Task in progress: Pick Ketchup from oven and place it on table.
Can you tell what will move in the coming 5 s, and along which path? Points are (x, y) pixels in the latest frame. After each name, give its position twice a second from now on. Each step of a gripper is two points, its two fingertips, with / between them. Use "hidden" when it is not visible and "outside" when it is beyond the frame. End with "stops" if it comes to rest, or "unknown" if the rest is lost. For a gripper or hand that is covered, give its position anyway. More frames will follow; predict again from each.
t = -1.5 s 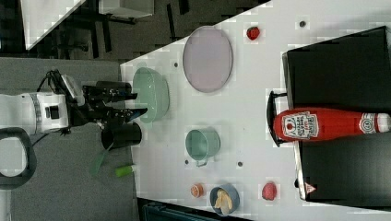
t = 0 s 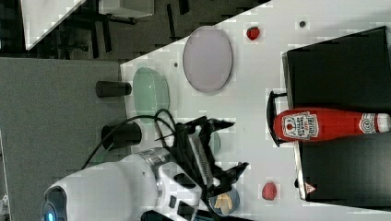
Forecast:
red plush ketchup bottle: (327, 124) (327, 124) (335, 122) (342, 121) (259, 106) (207, 100) (220, 111) (240, 122) (250, 124) (241, 116) (241, 116)
black robot gripper: (235, 123)/(248, 164) (286, 103)/(299, 146) (299, 108)/(307, 145) (312, 113)/(314, 145) (235, 105)/(241, 131) (189, 103)/(196, 125) (203, 112)/(209, 131) (225, 121)/(229, 139) (233, 120)/(237, 141) (216, 108)/(223, 133) (186, 106)/(191, 136)

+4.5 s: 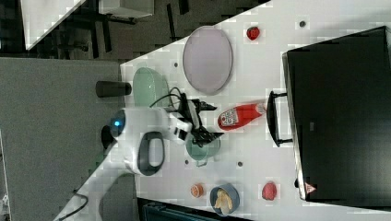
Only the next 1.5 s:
black robot gripper: (217, 108)/(224, 133) (187, 106)/(192, 136) (157, 104)/(160, 139) (131, 102)/(132, 141)

